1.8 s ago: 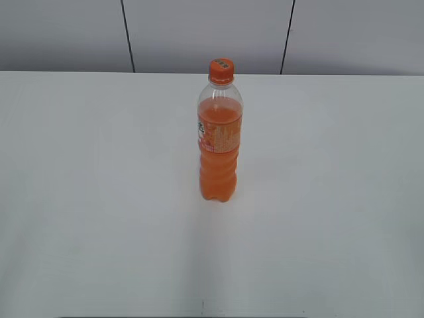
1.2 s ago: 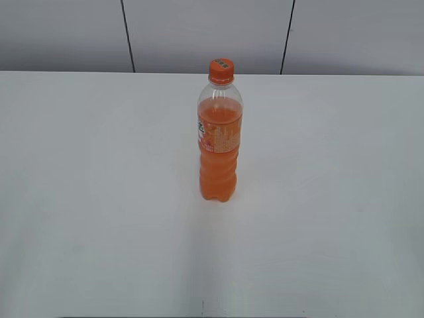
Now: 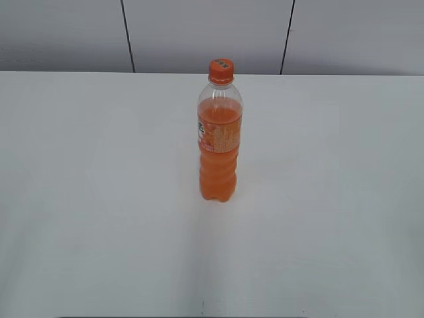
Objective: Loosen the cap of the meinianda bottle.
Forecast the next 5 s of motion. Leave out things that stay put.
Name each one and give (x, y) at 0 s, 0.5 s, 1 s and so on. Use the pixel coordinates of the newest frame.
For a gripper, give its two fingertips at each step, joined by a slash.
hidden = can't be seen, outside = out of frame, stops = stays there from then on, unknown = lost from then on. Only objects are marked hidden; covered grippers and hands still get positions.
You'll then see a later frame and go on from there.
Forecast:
robot's left gripper: outside outside outside outside outside outside outside outside/(28, 57) (97, 92)/(106, 114) (157, 133)/(162, 154) (196, 142)/(199, 165)

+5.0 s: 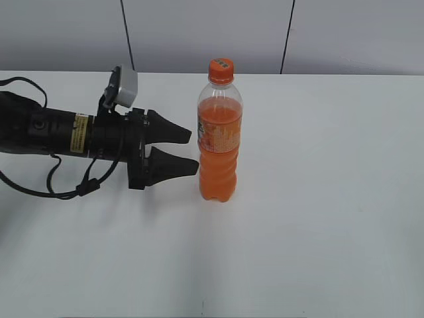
robot's left gripper: (193, 142)/(196, 165) (218, 146)/(223, 168) (229, 156)/(235, 180) (227, 160)/(233, 177) stops
robot's right gripper: outside outside outside outside outside outside outside outside outside (318, 7)/(345, 5) (234, 23)/(260, 18)

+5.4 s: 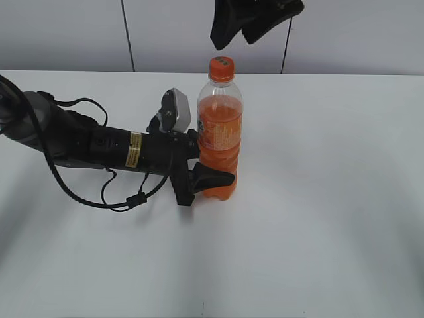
robot's right gripper: (218, 44)/(244, 40) (209, 55)/(237, 47) (206, 71)/(233, 62) (205, 73)/(227, 67) (209, 72)/(226, 67) (209, 73)/(226, 67) (212, 76)/(220, 64) (217, 78)/(215, 62) (222, 79)/(213, 62) (222, 79)/(212, 62) (217, 67)/(210, 31)

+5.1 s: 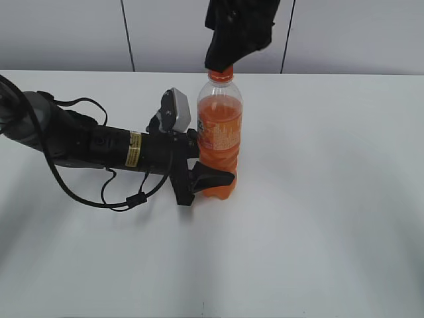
robot's right gripper: (213, 63)/(215, 30) (219, 43)/(255, 38) (212, 51)/(248, 47) (207, 64)/(242, 59) (213, 71)/(232, 68) (211, 74)/(225, 66) (217, 79)/(214, 63) (219, 81)/(212, 59) (211, 71)/(211, 42) (214, 53)/(248, 47) (207, 52)/(243, 50)

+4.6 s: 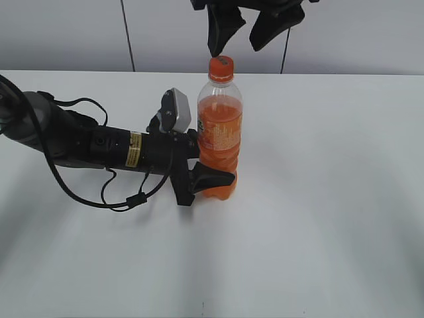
robot's right gripper: (215, 51)/(251, 47) (207, 54)/(243, 52) (210, 62)/(237, 60) (207, 69)/(231, 68) (209, 72)/(225, 65) (218, 79)/(214, 62) (221, 80)/(214, 62) (221, 75)/(211, 39) (200, 40)/(240, 36) (204, 54)/(246, 53) (206, 66)/(240, 64)

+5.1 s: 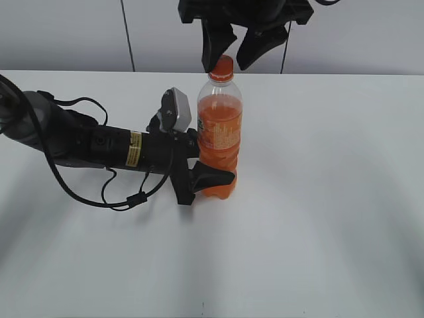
robot's right gripper: (209, 67)/(237, 66) (212, 68)/(230, 65) (219, 74)/(222, 59) (224, 74)/(216, 58) (227, 66)/(219, 49) (215, 33)/(208, 16) (203, 29)/(215, 21) (201, 26)/(236, 23) (206, 61)/(240, 58) (202, 74)/(231, 72) (204, 61)/(232, 59)

